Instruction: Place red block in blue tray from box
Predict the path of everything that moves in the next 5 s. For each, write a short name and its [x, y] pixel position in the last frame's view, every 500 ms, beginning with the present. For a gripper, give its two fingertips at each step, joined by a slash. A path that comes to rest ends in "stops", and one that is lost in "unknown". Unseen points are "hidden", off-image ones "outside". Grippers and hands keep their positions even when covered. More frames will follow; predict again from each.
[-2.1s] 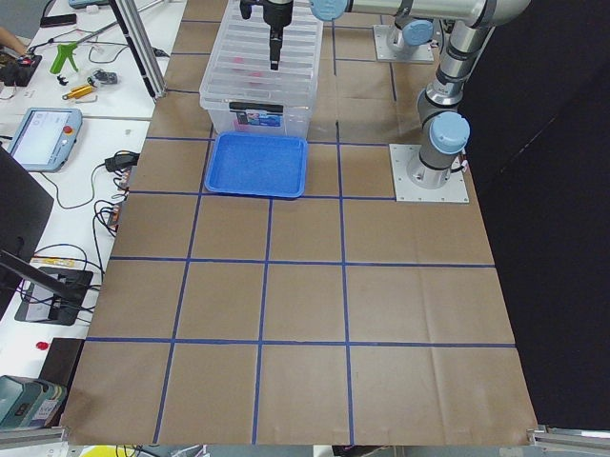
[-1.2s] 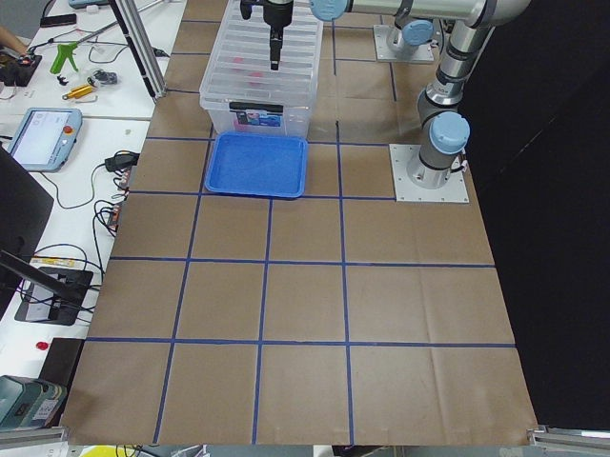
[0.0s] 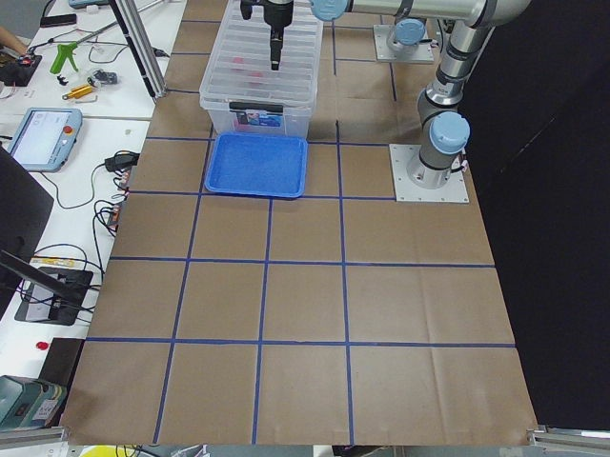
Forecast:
clear ribbed plastic box lid: [264, 44] [264, 44] [264, 42] [265, 39] [267, 30] [268, 23] [269, 19] [270, 14] stops
robot's left gripper: [275, 70]/[277, 51] [275, 70]/[277, 51] [274, 70]/[278, 51] [273, 68]/[281, 50] [271, 69]/[290, 56] [267, 72]/[294, 68] [266, 73]/[293, 74] [261, 77]/[285, 80] [259, 94]/[282, 97] [258, 106]/[280, 108] [260, 113]/[280, 114]
robot's right gripper: outside outside [300, 5]/outside [298, 1]/outside outside outside outside outside outside outside outside

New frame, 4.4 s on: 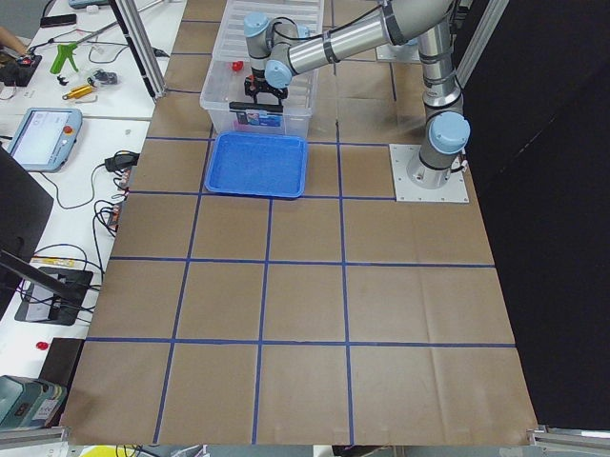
red block: hidden hidden hidden hidden hidden hidden [262, 99] [264, 124] [266, 148] [268, 170] [268, 170]
robot's left gripper: [258, 106]/[280, 107] [259, 112]/[280, 114] [265, 116]/[278, 117] [266, 114]/[274, 114] [258, 100]/[267, 100] [256, 90]/[265, 90] [259, 114]/[269, 113] [259, 153]/[269, 154] [262, 169]/[271, 170] [264, 172]/[274, 174] [254, 160]/[278, 162]

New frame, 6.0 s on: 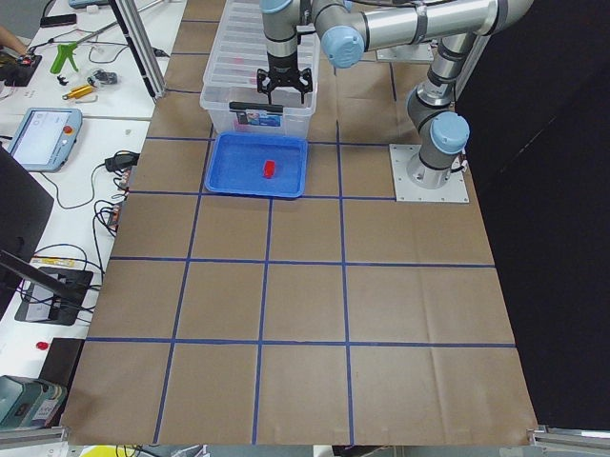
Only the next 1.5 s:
robot's left gripper: [272, 103]/[301, 103] [272, 86]/[301, 81] [274, 70]/[294, 57] [282, 67]/[288, 49]

